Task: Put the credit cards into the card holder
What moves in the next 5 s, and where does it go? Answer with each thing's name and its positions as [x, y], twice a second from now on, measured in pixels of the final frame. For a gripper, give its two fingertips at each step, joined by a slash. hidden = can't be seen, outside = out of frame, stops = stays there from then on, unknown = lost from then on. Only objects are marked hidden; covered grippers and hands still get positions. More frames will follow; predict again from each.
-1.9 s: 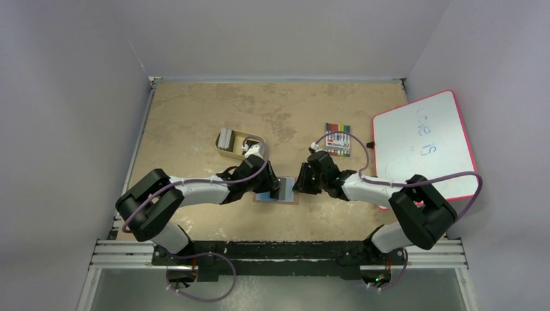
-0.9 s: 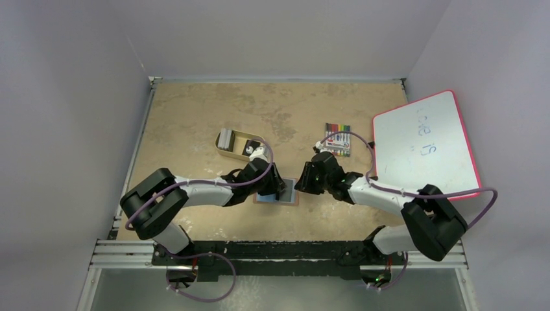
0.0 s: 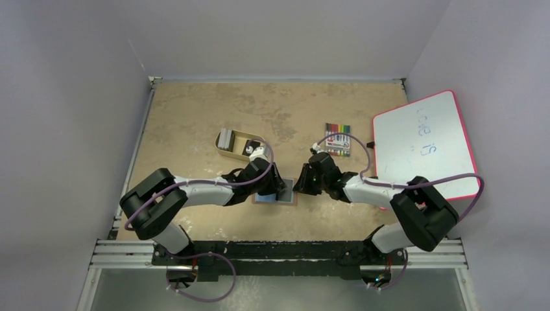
black credit card: [231, 141] [231, 141] hidden hidden hidden hidden [230, 143] [229, 143] [231, 143] [249, 140] [260, 146]
robot's left gripper: [277, 187]/[285, 185] [262, 164]/[276, 165] [221, 136]/[241, 138] [219, 135]/[238, 141] [214, 135]/[231, 140] [217, 134]/[230, 139] [221, 135]/[229, 138] [225, 134]/[228, 136] [233, 137]/[234, 137] [257, 144]/[258, 144] [270, 152]/[271, 152]
robot's right gripper: [294, 189]/[297, 189] [294, 186]/[298, 187] [291, 177]/[296, 177] [291, 176]/[296, 177] [292, 176]/[296, 176] [291, 176]/[296, 177] [291, 177]/[296, 177] [291, 177]/[296, 178] [289, 173]/[294, 173] [280, 153]/[284, 152] [280, 145]/[285, 145]

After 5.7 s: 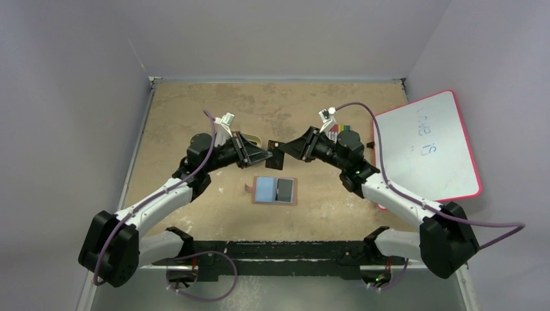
black credit card: [275, 155] [279, 166] [282, 179] [282, 185] [282, 185] [281, 183] [281, 183] [283, 184] [285, 185] stops
robot's left gripper: [271, 154]/[272, 154] [256, 165]/[263, 163] [241, 185]/[252, 181] [245, 186]/[247, 185] [246, 187]/[247, 186] stops
robot's right gripper: [280, 146]/[282, 146] [283, 153]/[283, 153] [287, 171]/[287, 171] [282, 173]/[282, 173] [288, 173]/[288, 173] [284, 175]/[284, 175] [285, 172]/[285, 172] [289, 174]/[289, 174] [289, 176]/[289, 176] stops

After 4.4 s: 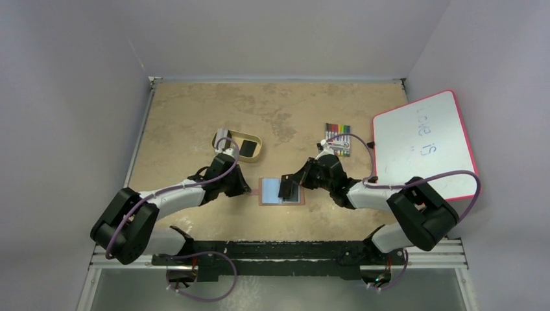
black credit card: [286, 186] [288, 188] [287, 189] [287, 190] [286, 190] [284, 190] [282, 191] [277, 191] [274, 192] stops
robot's left gripper: [249, 190]/[250, 189] [249, 189]/[250, 189] [249, 189]/[250, 188] [250, 188]/[251, 188] [251, 188]/[252, 188] [251, 188]/[252, 188] [251, 189]/[252, 189] [251, 189]/[252, 189] [250, 190]/[251, 189] [249, 190]/[250, 189] [252, 179]/[259, 177]
robot's right gripper: [291, 177]/[291, 177] [291, 178]/[291, 178] [289, 180]/[289, 180] [287, 181]/[287, 181] [289, 183]/[289, 183] [282, 182]/[284, 182] [281, 180]/[289, 182] [274, 185]/[282, 187] [276, 186]/[280, 188] [276, 189]/[278, 189] [280, 185]/[284, 185]

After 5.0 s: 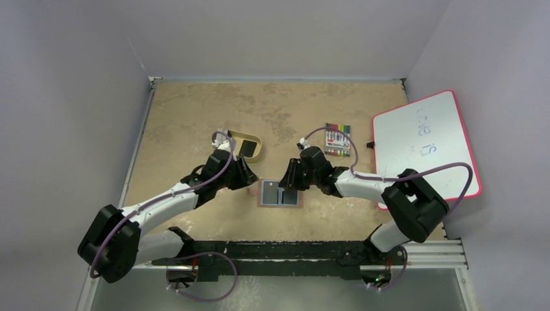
robot's left gripper: [250, 180]/[257, 178] [265, 180]/[271, 177] [263, 182]/[270, 180] [262, 184]/[269, 182] [263, 184]/[270, 181] [268, 181]/[274, 178] [262, 184]/[269, 181] [262, 185]/[269, 182] [267, 183]/[273, 180] [272, 181]/[278, 178] [277, 182]/[282, 179]

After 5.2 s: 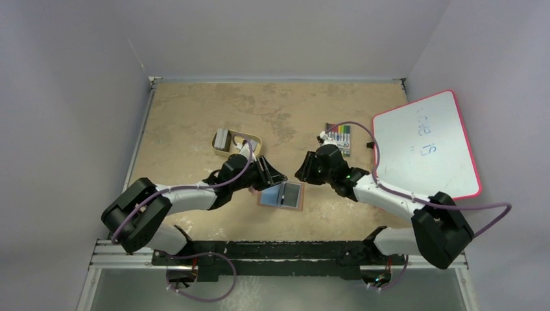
robot's left gripper: [281, 181]/[286, 178] [280, 182]/[286, 179] [248, 158]/[258, 156] [213, 138]/[229, 138] [213, 138]/[228, 140] [213, 137]/[221, 139] [215, 138]/[222, 140] [211, 137]/[223, 140] [213, 138]/[220, 140] stops

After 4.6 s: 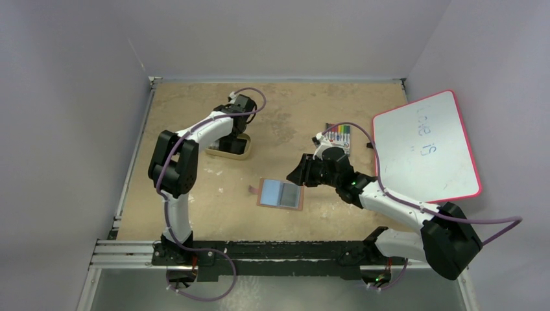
black credit card: [224, 143] [224, 142] [223, 142] [224, 140] [231, 144] [249, 158] [268, 172] [275, 182] [274, 188] stops
robot's left gripper: [214, 137]/[219, 139] [213, 137]/[217, 138] [216, 136]/[217, 136] [220, 138]/[220, 138] [218, 129]/[219, 129] [231, 131]/[232, 131] [257, 164]/[258, 164] [267, 183]/[268, 183] [269, 187]/[270, 187] [271, 190]/[272, 190] [271, 193]/[272, 192]
robot's right gripper: [288, 177]/[294, 177] [288, 177]/[294, 177] [288, 177]/[293, 177] [288, 177]/[294, 177] [288, 177]/[294, 177] [288, 177]/[293, 177] [293, 183]/[299, 184] [295, 186]/[301, 188] stops

